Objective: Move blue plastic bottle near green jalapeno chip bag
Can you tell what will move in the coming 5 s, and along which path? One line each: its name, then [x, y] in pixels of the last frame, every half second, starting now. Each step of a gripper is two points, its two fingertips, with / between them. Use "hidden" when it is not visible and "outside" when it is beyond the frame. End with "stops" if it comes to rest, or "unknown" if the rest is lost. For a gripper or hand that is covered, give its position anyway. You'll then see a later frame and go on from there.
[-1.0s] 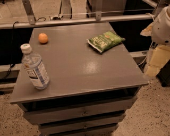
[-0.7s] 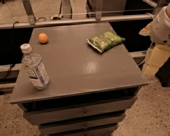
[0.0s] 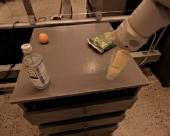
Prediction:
clear plastic bottle with blue label: [36, 69] [35, 69] [35, 69] [35, 69] [35, 69] [35, 69] [37, 67] [47, 58] [67, 40] [74, 32] [83, 34]
robot gripper with yellow fingers: [109, 78]/[106, 39] [89, 81]/[85, 41] [69, 84]/[64, 44] [52, 86]/[48, 46] [41, 89]/[39, 49] [32, 89]/[33, 53] [30, 81]/[34, 55] [39, 68]/[44, 49] [61, 49]/[65, 31] [69, 43]/[74, 23] [77, 43]/[83, 24]

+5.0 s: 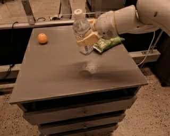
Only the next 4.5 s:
clear plastic bottle with blue label: [83, 34] [98, 36] [109, 38] [113, 37] [117, 36] [118, 35] [119, 35] stops
robot gripper with yellow fingers: [77, 43]/[83, 24] [92, 44]/[98, 28] [102, 45]/[108, 31] [107, 43]/[113, 30] [111, 42]/[117, 29] [111, 45]/[120, 29] [111, 48]/[123, 28] [112, 51]/[126, 27] [116, 52]/[133, 27] [124, 52]/[140, 25]

